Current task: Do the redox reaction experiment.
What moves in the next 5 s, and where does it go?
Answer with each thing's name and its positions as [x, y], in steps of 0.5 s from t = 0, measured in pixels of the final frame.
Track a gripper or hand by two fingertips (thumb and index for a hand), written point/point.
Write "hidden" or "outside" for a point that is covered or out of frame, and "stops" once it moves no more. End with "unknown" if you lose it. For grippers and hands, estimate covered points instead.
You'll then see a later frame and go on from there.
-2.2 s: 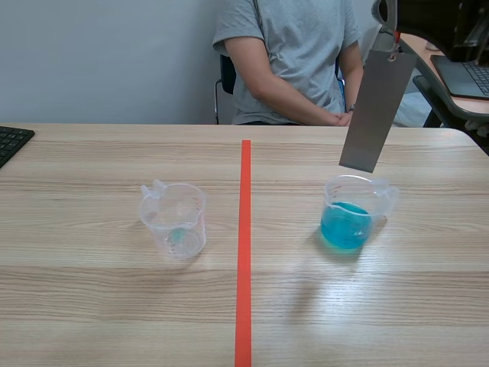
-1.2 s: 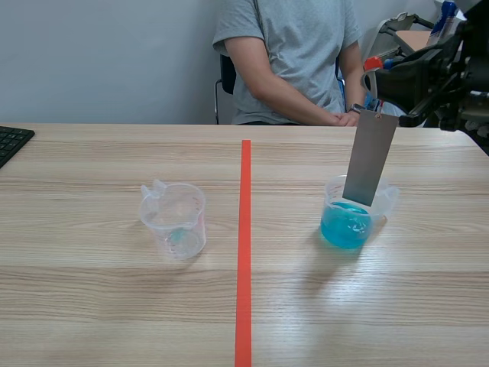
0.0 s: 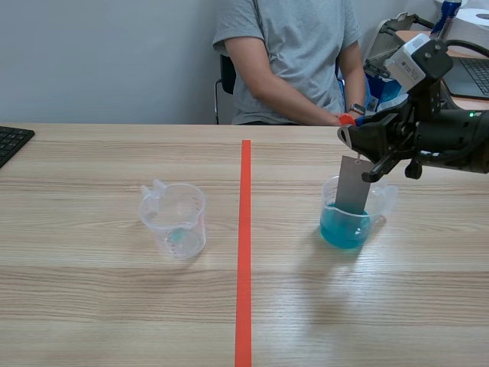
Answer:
gray metal strip with red clip: [351, 187] [352, 187] [361, 154] [384, 115] [385, 106] stops
robot's left gripper: outside outside outside outside outside outside [8, 288]/[8, 288] [124, 181]/[124, 181] [248, 167]/[248, 167] [290, 170]/[290, 170] [327, 167]/[327, 167]
robot's right gripper: [342, 131]/[343, 130] [343, 130]/[344, 130] [355, 87]/[356, 86] [383, 29]/[384, 28] [385, 7]/[387, 6] [385, 8]/[387, 7] stops

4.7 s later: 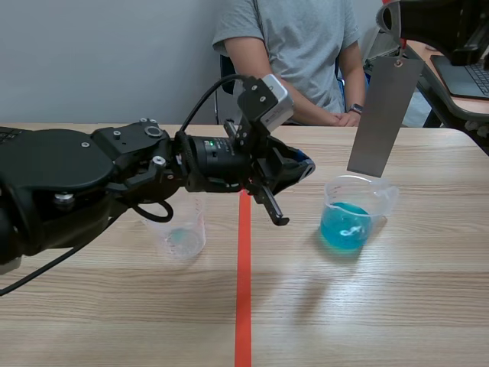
robot's left gripper: [308, 164]/[308, 164] [333, 167]/[333, 167] [333, 164]/[333, 164] [332, 162]/[332, 162] [332, 161]/[332, 161] [332, 161]/[332, 161] [269, 163]/[269, 163] [130, 176]/[130, 176] [5, 281]/[5, 281] outside outside

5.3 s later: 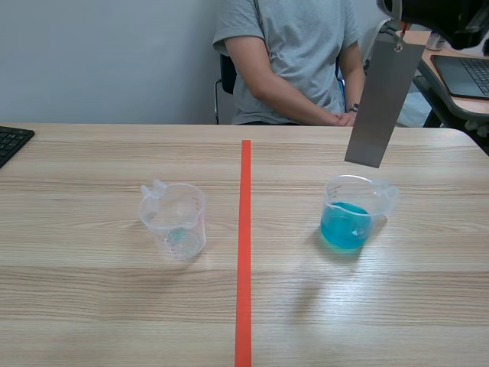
gray metal strip with red clip: [384, 95] [322, 78] [215, 94] [151, 110] [156, 112] [162, 125] [164, 143] [177, 172] [173, 187] [147, 198] [140, 209]
robot's right gripper: outside outside outside [99, 10]/[100, 8] [110, 25]/[112, 24] [123, 46]/[125, 44] [123, 74]/[125, 73] [148, 111]/[149, 110] [151, 131]/[152, 130] [89, 189]/[115, 148] [48, 238]/[90, 168]

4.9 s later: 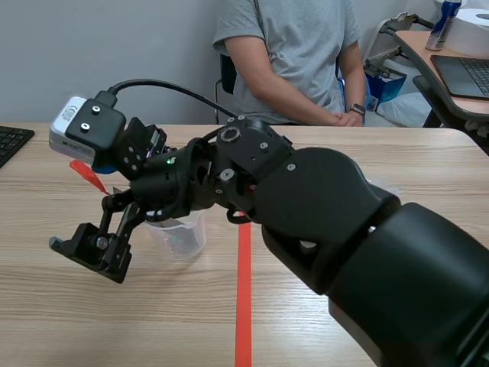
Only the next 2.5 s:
hand on the left: [344, 115]/[346, 125] [342, 115]/[345, 125] [333, 114]/[336, 124] [324, 113]/[328, 122] [269, 125]/[268, 136] [266, 119]/[265, 128]
hand on the right: [335, 115]/[331, 127] [333, 115]/[331, 127] [330, 117]/[331, 128] [327, 118]/[330, 130] [331, 125]/[333, 135] [332, 126]/[334, 136]
robot's left gripper: outside outside outside outside outside/[16, 269] outside/[35, 158]
robot's right gripper: [51, 237]/[91, 167] [93, 183]/[150, 127] [214, 186]/[275, 139] [307, 228]/[379, 174] [347, 185]/[432, 130] [350, 178]/[435, 126]

